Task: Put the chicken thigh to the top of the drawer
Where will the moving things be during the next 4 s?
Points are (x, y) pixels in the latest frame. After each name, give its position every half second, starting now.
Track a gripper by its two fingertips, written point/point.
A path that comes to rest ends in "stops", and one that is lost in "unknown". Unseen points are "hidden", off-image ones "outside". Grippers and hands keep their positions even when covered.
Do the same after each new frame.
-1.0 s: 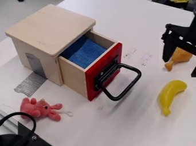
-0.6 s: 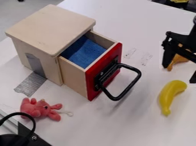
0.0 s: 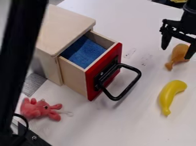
toy chicken thigh: (179, 56) (179, 56) (183, 56) (177, 47) (150, 5) (90, 3) (70, 17) (69, 21) (69, 21)
black robot gripper: (164, 49)/(187, 59) (164, 58)/(185, 67) (170, 63)/(182, 69) (162, 55)/(172, 60) (137, 16)/(146, 20) (74, 12)/(84, 16) (50, 28)/(59, 32) (44, 27)/(57, 34) (36, 20)/(57, 30)

